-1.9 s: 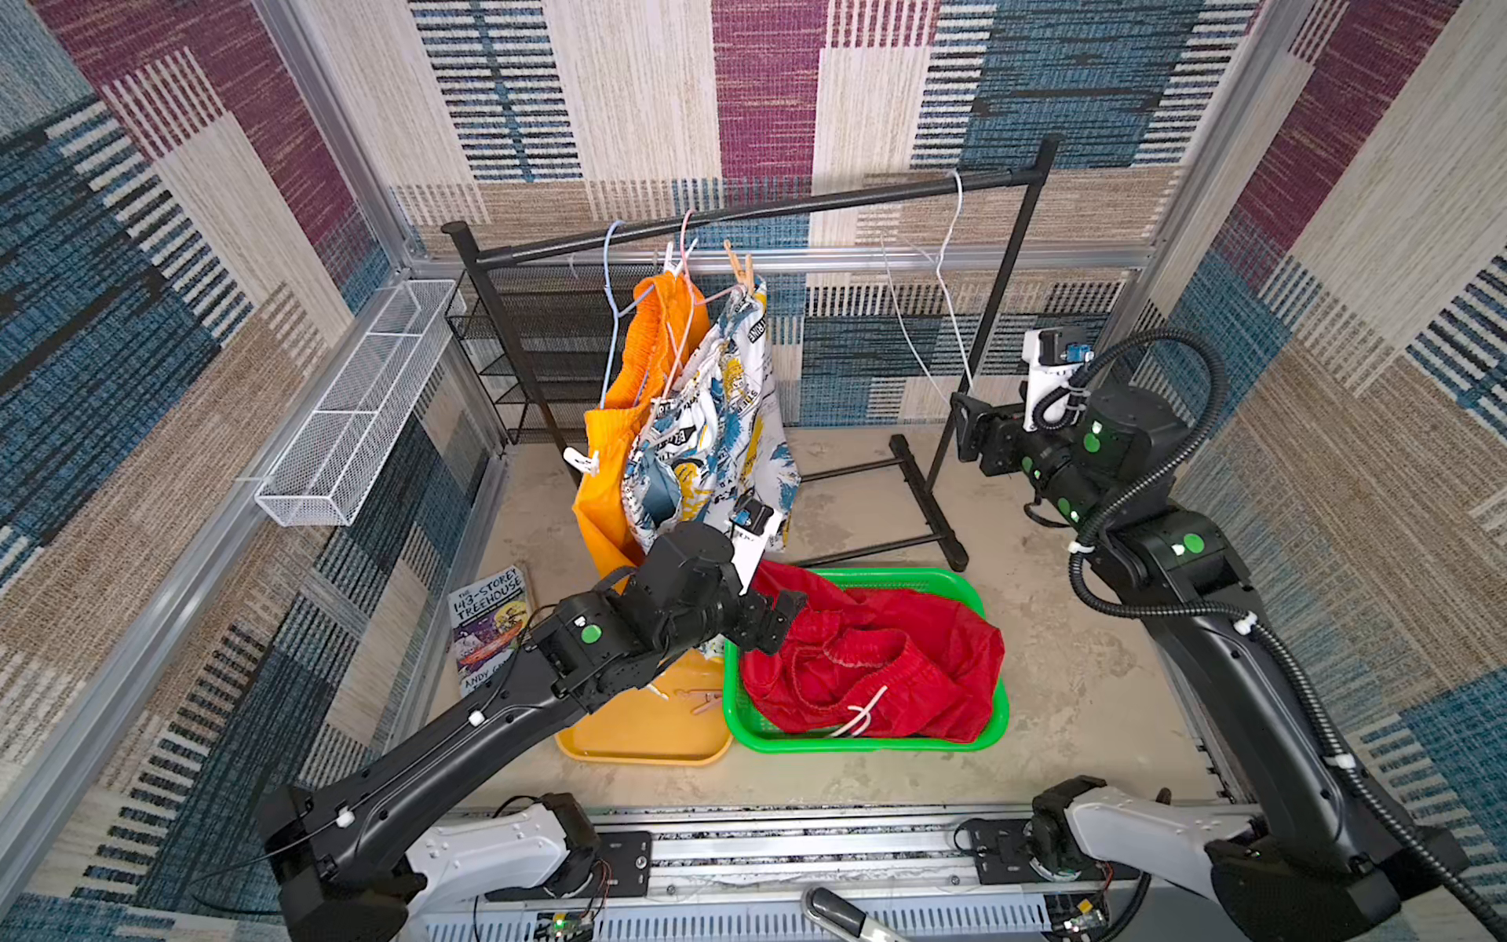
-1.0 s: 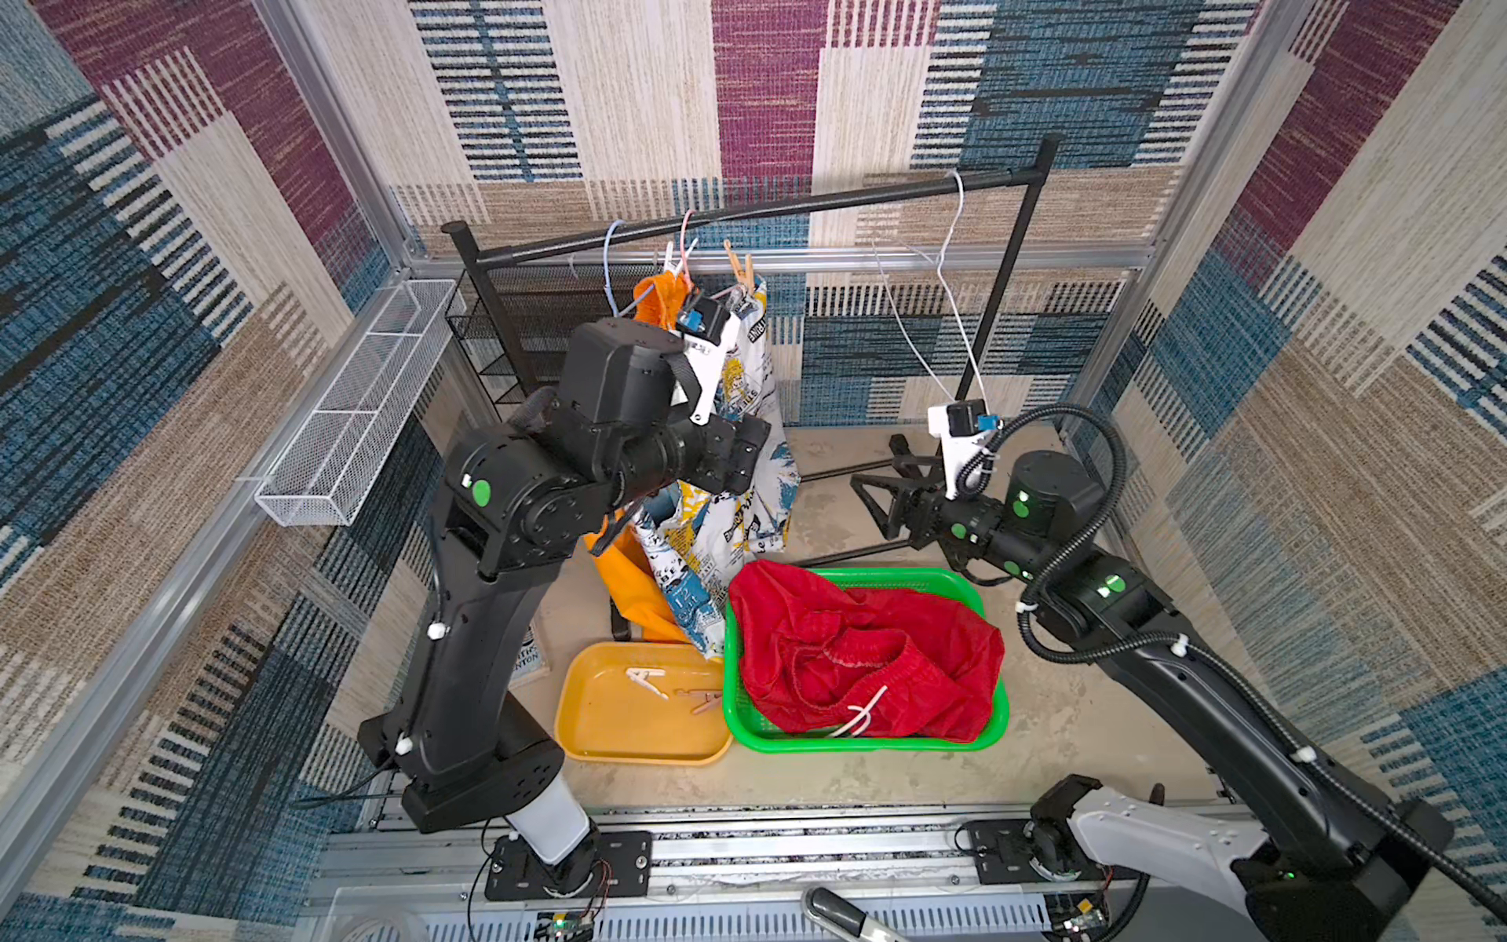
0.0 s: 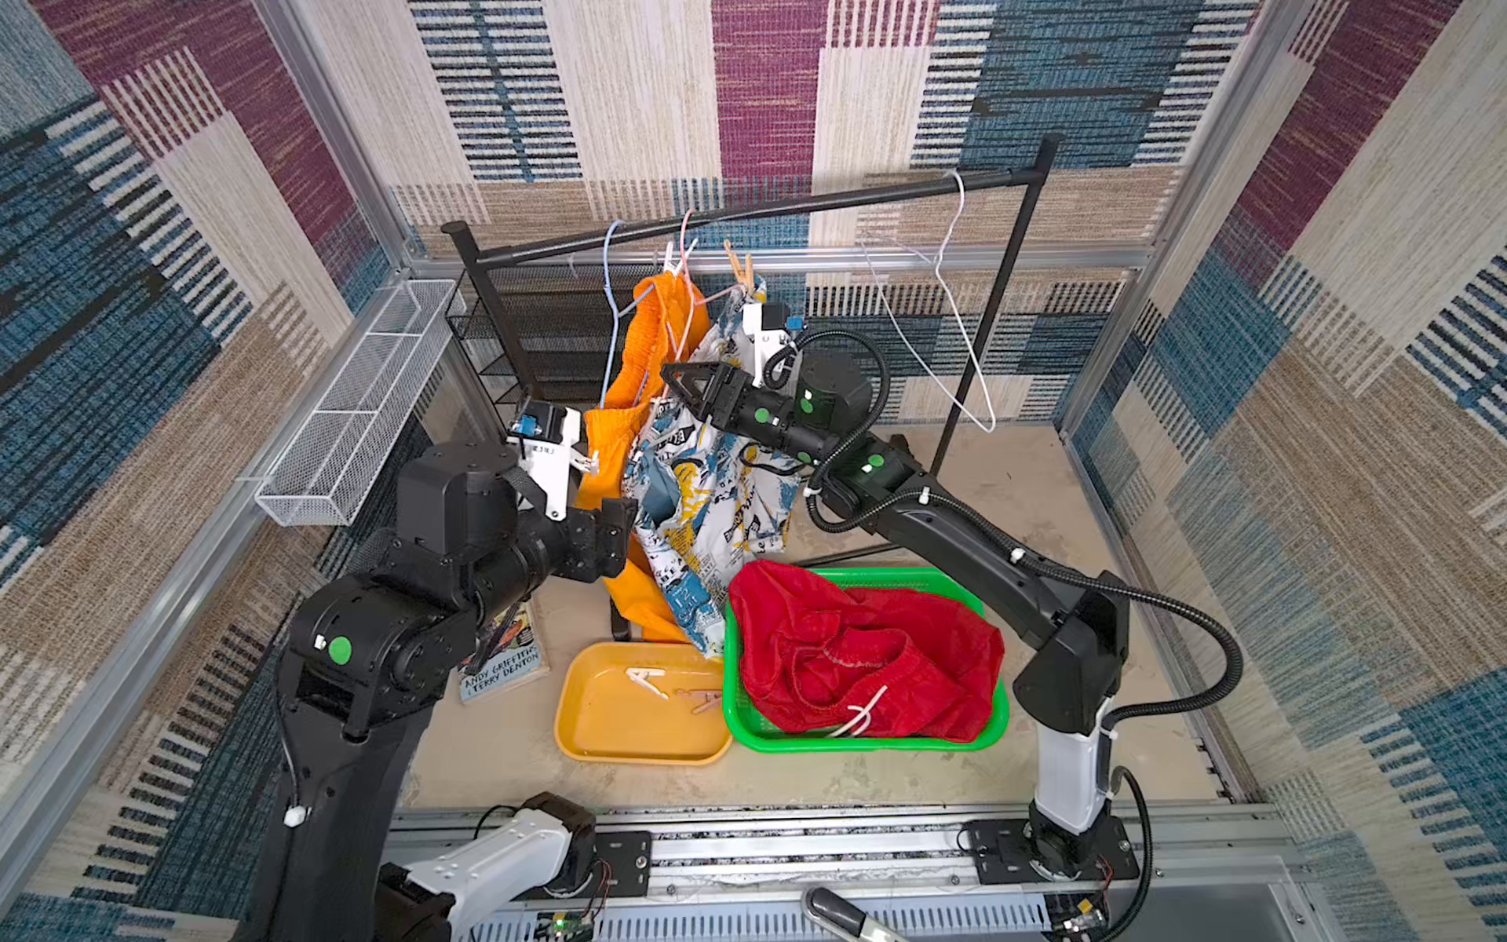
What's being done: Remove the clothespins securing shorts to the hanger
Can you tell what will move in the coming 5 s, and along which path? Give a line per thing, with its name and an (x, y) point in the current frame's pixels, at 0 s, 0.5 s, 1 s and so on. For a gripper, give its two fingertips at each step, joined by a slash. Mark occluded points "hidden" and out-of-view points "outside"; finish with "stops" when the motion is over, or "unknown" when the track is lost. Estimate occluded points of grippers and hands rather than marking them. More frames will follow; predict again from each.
patterned shorts: (711, 471) (709, 476) (713, 466) (723, 470) (772, 471) (820, 455) (849, 453) (851, 479) (852, 487) stops
pink wire hanger: (692, 325) (687, 325) (693, 299) (732, 304) (823, 302) (901, 280) (937, 278) (919, 313) (907, 330) (907, 336) (914, 344)
white clothespin: (657, 405) (657, 405) hidden (728, 419) (790, 423) (839, 408) (862, 403) (857, 422) (848, 433) (846, 437) (834, 447)
tan clothespin: (742, 271) (737, 266) (719, 248) (740, 247) (831, 245) (918, 213) (966, 204) (960, 244) (947, 266) (945, 274) (979, 280)
robot's left gripper: (565, 493)/(635, 506) (586, 521)/(651, 535) (591, 526)/(654, 539) (600, 528)/(662, 541) (614, 525)/(673, 536) (631, 524)/(688, 536) (651, 530)/(704, 544) (695, 550)/(742, 575) (760, 520)/(796, 569) (792, 500)/(824, 542) (803, 506)/(806, 509)
robot's right gripper: (665, 368)/(683, 376) (653, 342)/(660, 348) (664, 308)/(668, 311) (699, 338)/(701, 340) (782, 348)/(783, 349) (843, 339)/(844, 340) (898, 295)/(899, 296) (879, 335)/(880, 337) (857, 365)/(858, 366) stops

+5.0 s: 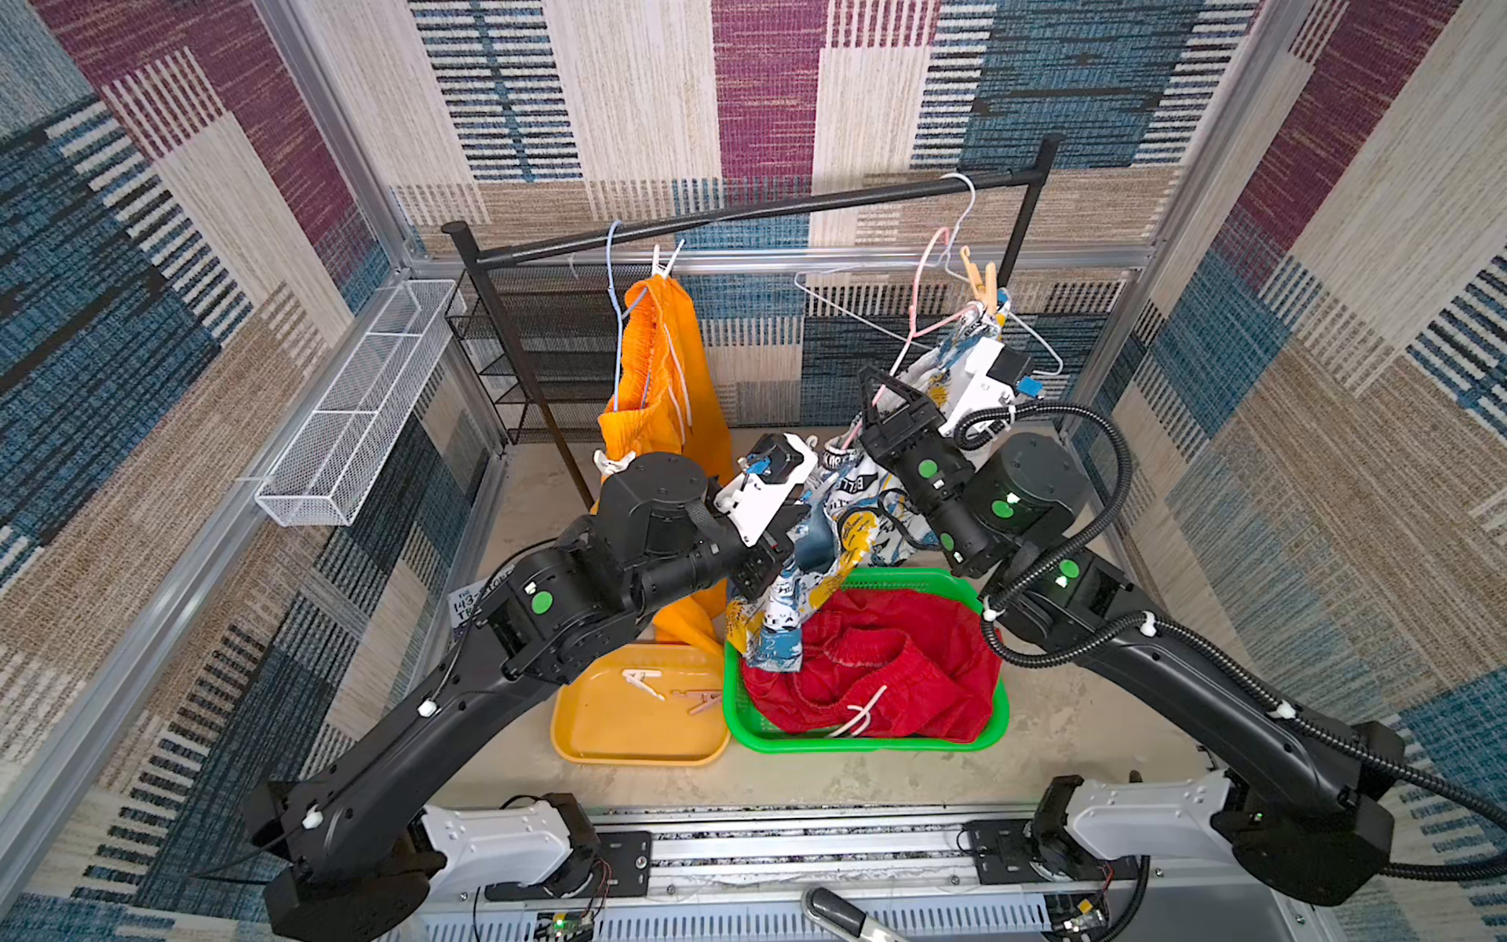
patterned shorts: (855, 497) (843, 516) (826, 495) (834, 478) (864, 481) (904, 487) (927, 503) (916, 514) (885, 513) (867, 528) (867, 576)
pink wire hanger: (914, 344) (902, 363) (852, 344) (871, 311) (912, 291) (962, 285) (987, 301) (968, 313) (918, 306) (902, 344) (907, 424)
white clothespin: (834, 447) (801, 452) (763, 433) (761, 400) (764, 397) (796, 390) (820, 399) (811, 404) (779, 391) (775, 429) (773, 501)
tan clothespin: (980, 280) (975, 316) (921, 299) (958, 266) (1029, 256) (1100, 258) (1132, 277) (1101, 288) (1036, 283) (1015, 323) (1020, 397)
robot's left gripper: (803, 506)/(806, 509) (779, 501)/(782, 504) (749, 483)/(753, 486) (750, 454)/(753, 458) (754, 445)/(757, 449) (796, 451)/(799, 456) (813, 451)/(815, 455) (825, 469)/(827, 473) (776, 442)/(778, 445) (772, 475)/(774, 478) (770, 547)/(772, 551)
robot's right gripper: (862, 370)/(863, 372) (846, 369)/(861, 380) (889, 397)/(923, 403) (953, 406)/(999, 419) (1011, 448)/(1049, 472) (1064, 461)/(1095, 493) (1074, 462)/(1101, 491) (1000, 461)/(1026, 471) (943, 472)/(964, 475) (885, 511)/(907, 513) (893, 571)/(917, 574)

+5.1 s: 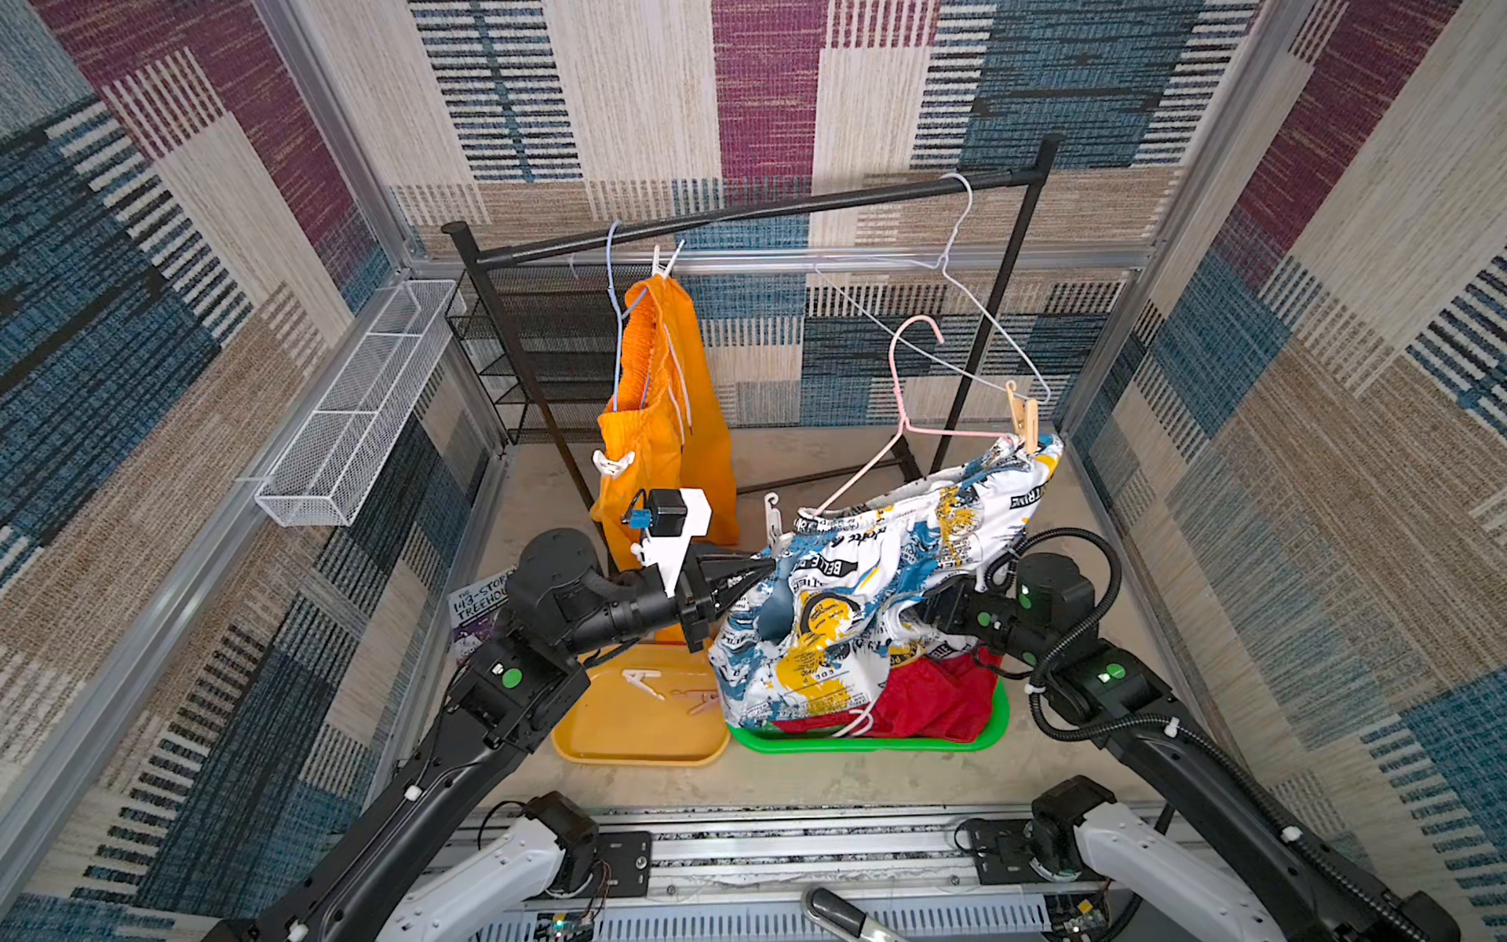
patterned shorts: (867, 589) (852, 617) (852, 641) (848, 657) (855, 659) stops
pink wire hanger: (909, 445) (895, 480) (892, 513) (890, 555) (890, 578) (880, 590) (879, 594) (876, 595) (850, 591) (835, 591) (834, 593)
white clothespin: (772, 520) (770, 553) (787, 577) (801, 608) (803, 630) (794, 643) (798, 643) (801, 641) (793, 633) stops
tan clothespin: (1022, 417) (1003, 459) (984, 497) (970, 530) (972, 554) (963, 549) (961, 552) (953, 554) (915, 558) (895, 560) hidden
robot's left gripper: (772, 559)/(773, 562) (769, 592)/(771, 595) (782, 616)/(784, 619) (793, 644)/(795, 647) (807, 672)/(809, 675) (787, 669)/(789, 672) (795, 677)/(797, 680) (805, 672)/(807, 675) (798, 656)/(819, 684) stops
robot's right gripper: (897, 576)/(922, 579) (917, 593)/(948, 601) (933, 569)/(966, 578) (960, 538)/(993, 551) (967, 524)/(1000, 539) (960, 518)/(997, 532) (954, 511)/(993, 523) (944, 518)/(986, 529) (929, 532)/(968, 539) (854, 547)/(894, 542) (810, 548)/(842, 532)

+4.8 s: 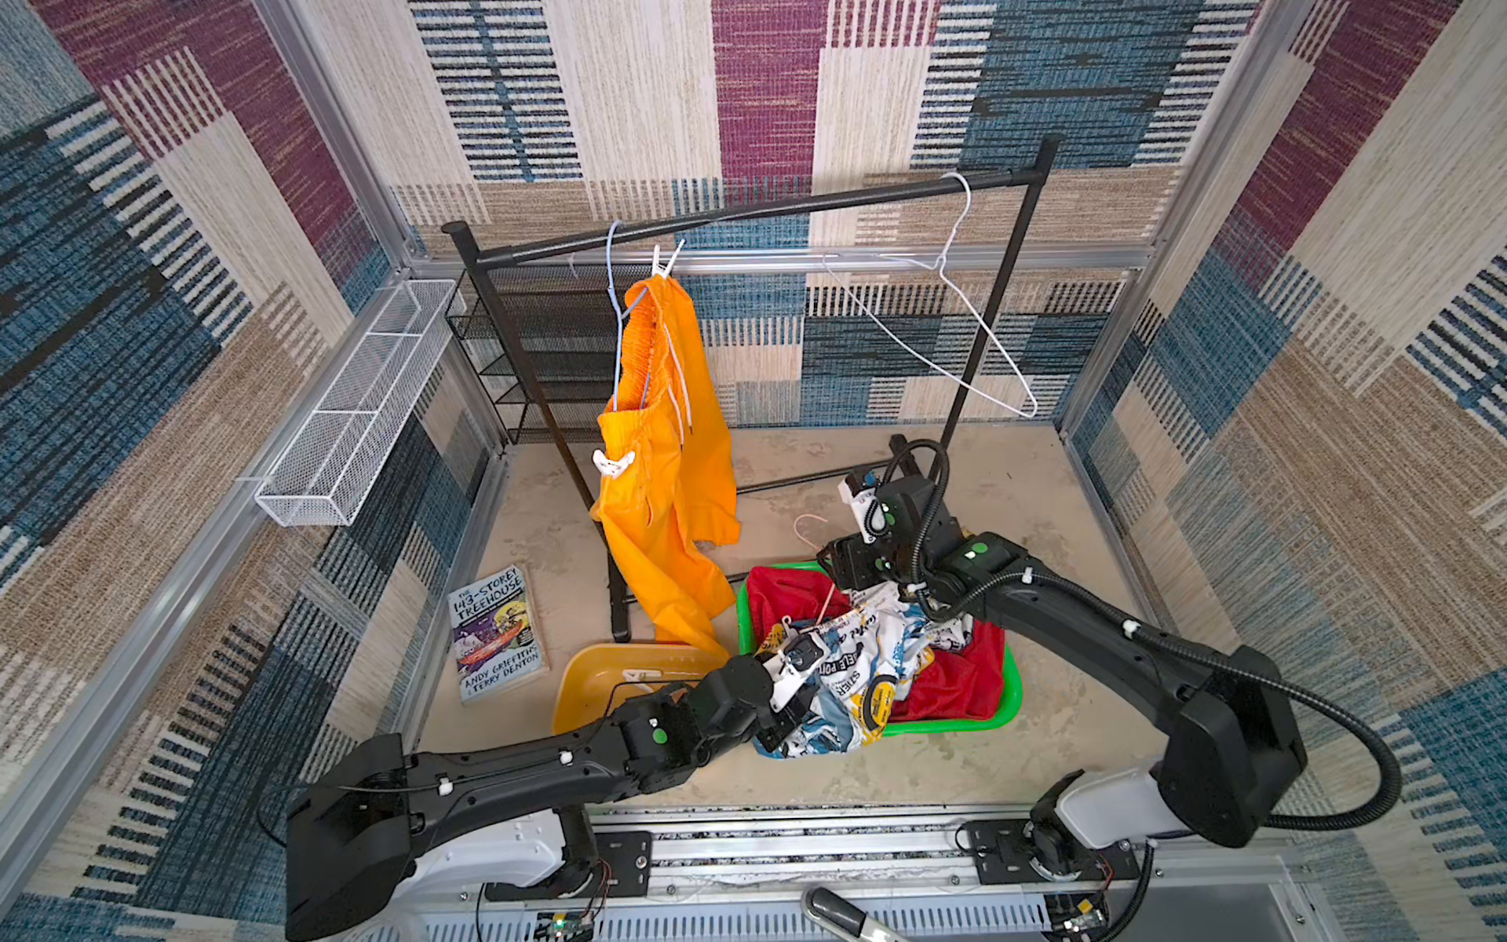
pink wire hanger: (834, 593) (834, 593) (834, 593) (839, 588) (852, 587) (862, 590) stops
robot's left gripper: (796, 663)/(816, 688) (793, 664)/(813, 689) (792, 666)/(811, 690) (787, 664)/(806, 688) (769, 640)/(801, 671) (780, 604)/(818, 644) (773, 628)/(802, 681) (786, 624)/(810, 671) (798, 634)/(811, 660) (797, 632)/(804, 644) (792, 612)/(798, 623)
robot's right gripper: (819, 557)/(857, 544) (804, 552)/(828, 537) (808, 551)/(821, 542) (812, 535)/(815, 533) (846, 530)/(849, 528) (863, 533)/(866, 531) stops

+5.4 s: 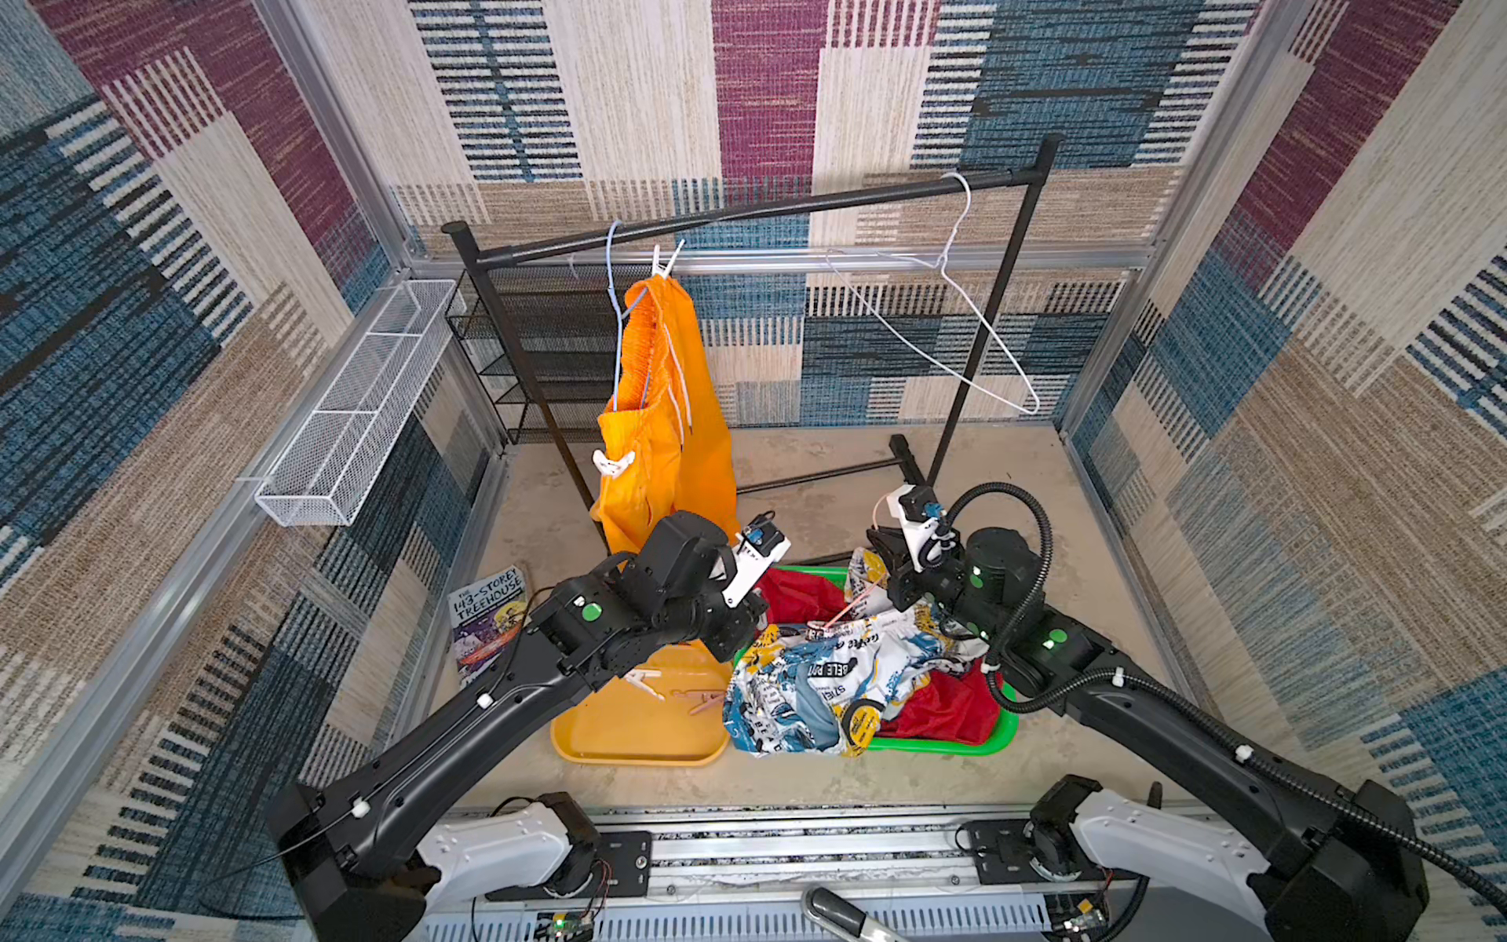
robot's left gripper: (756, 598)/(764, 607) (683, 638)/(693, 642) (677, 663)/(688, 664) (674, 665)/(684, 664) (663, 667)/(683, 665) (650, 649)/(693, 645) (684, 616)/(720, 625) (781, 614)/(808, 641) (804, 639)/(820, 657) (817, 650)/(819, 654) (815, 647)/(818, 650)

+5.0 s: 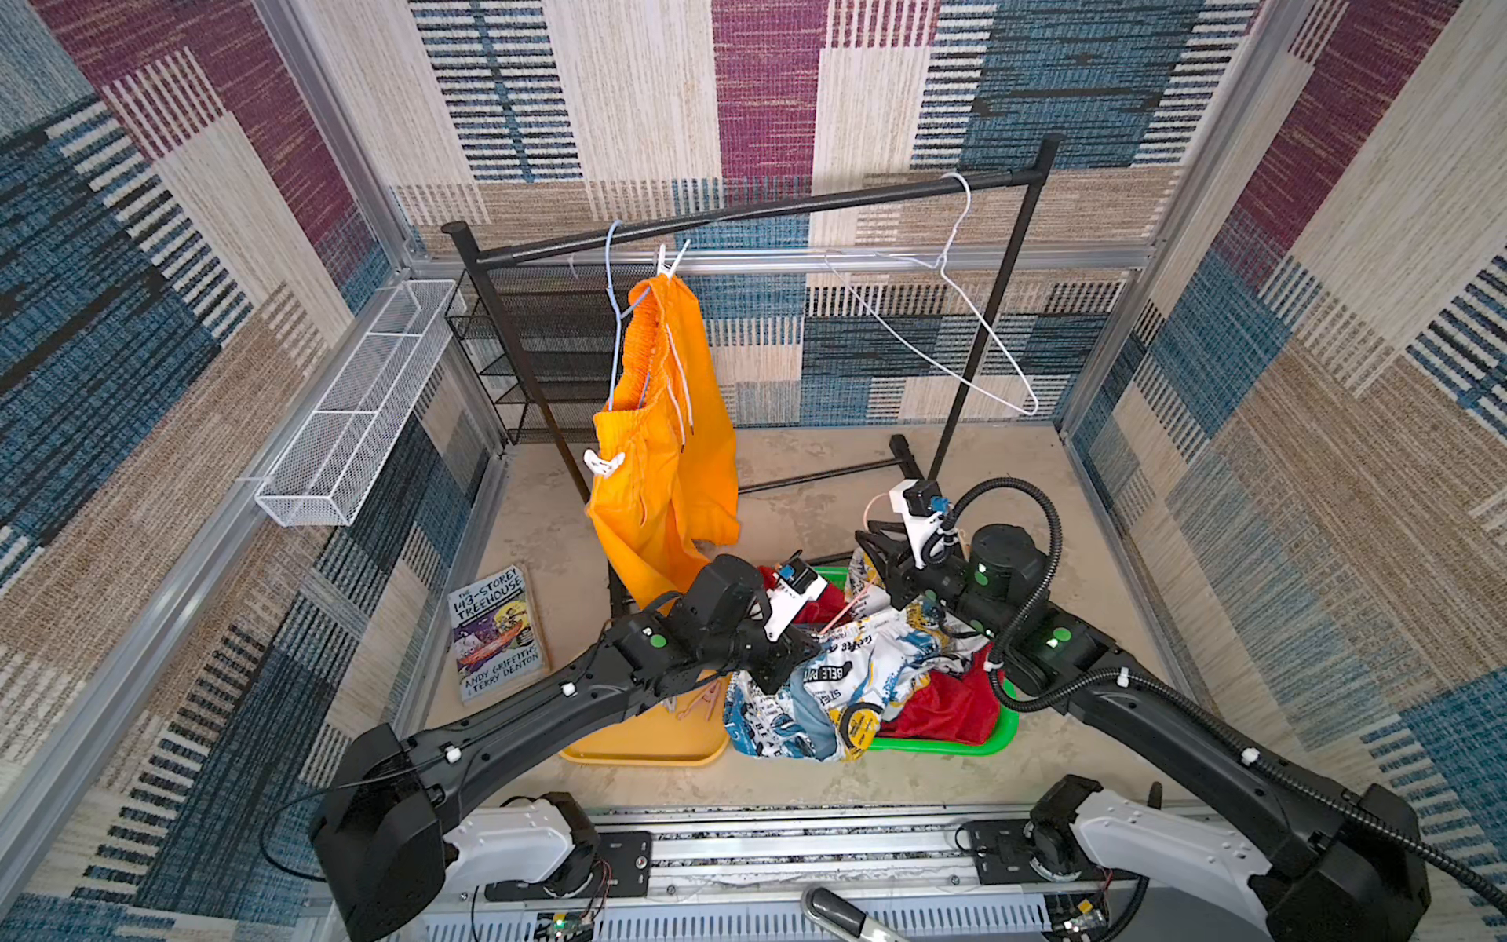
pink wire hanger: (859, 589) (852, 582) (848, 580) (855, 589) (869, 601) (878, 606) stops
robot's right gripper: (856, 535)/(867, 526) (872, 531)/(905, 512) (905, 525)/(946, 530) (923, 498)/(970, 521) (933, 521)/(981, 546) (948, 544)/(992, 567) (960, 542)/(995, 562) (968, 539)/(1000, 557) (965, 535)/(994, 552) (973, 540)/(990, 550) (984, 533)/(993, 539)

